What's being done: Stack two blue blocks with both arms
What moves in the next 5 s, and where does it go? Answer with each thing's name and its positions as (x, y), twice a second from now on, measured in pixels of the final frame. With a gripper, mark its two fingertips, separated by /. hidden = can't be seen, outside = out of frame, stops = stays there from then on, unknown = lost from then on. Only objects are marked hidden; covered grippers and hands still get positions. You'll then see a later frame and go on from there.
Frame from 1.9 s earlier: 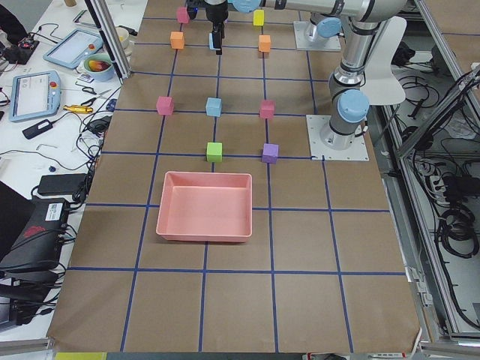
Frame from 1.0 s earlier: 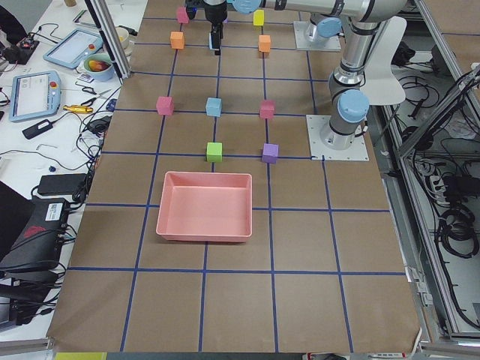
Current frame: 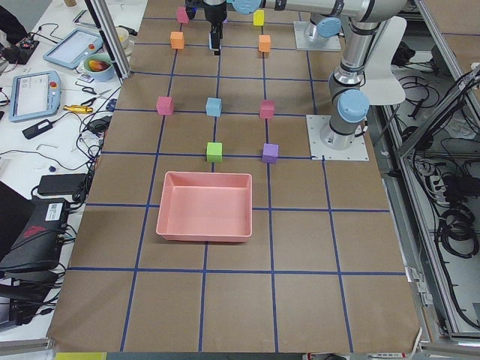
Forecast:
light blue block: (216, 40) (216, 40) (216, 40) (216, 40) (215, 41) (212, 44) (209, 48) (207, 57) (205, 69) hidden hidden
right gripper: (217, 55)/(217, 48) (217, 55)/(217, 48) (217, 55)/(217, 48) (217, 55)/(217, 48) (217, 55)/(217, 48) (217, 55)/(217, 48) (217, 55)/(217, 48) (214, 64)/(214, 57) (209, 77)/(210, 70) (210, 90)/(211, 83) (211, 104)/(212, 96)
left gripper: outside outside outside outside (212, 44)/(213, 37) (209, 47)/(210, 41) (206, 51)/(206, 45) (204, 60)/(205, 54) (203, 72)/(204, 66) stops

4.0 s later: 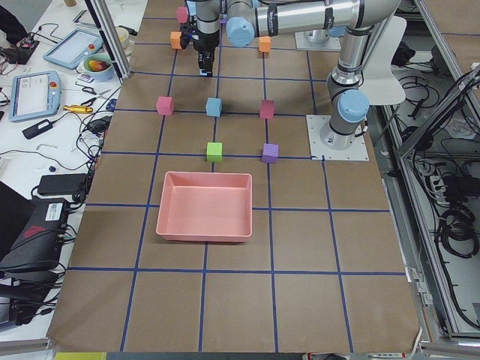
light blue block: (214, 106) (214, 106) (214, 106) (213, 103) (208, 91) (204, 79) (201, 70) (202, 67) (203, 64) stops
right gripper: (209, 76)/(210, 69) (210, 90)/(211, 82) (211, 103)/(212, 95) (210, 109)/(211, 101) (206, 96)/(206, 88) (201, 83)/(202, 75) (198, 72)/(198, 65) (200, 70)/(200, 62) (202, 68)/(202, 59) (206, 63)/(206, 54) (212, 56)/(213, 48)
left gripper: (203, 72)/(204, 66) (203, 73)/(204, 66) (203, 74)/(204, 67) (203, 72)/(203, 65) (200, 64)/(201, 56) (198, 55)/(199, 48) (197, 49)/(197, 42) outside outside outside outside

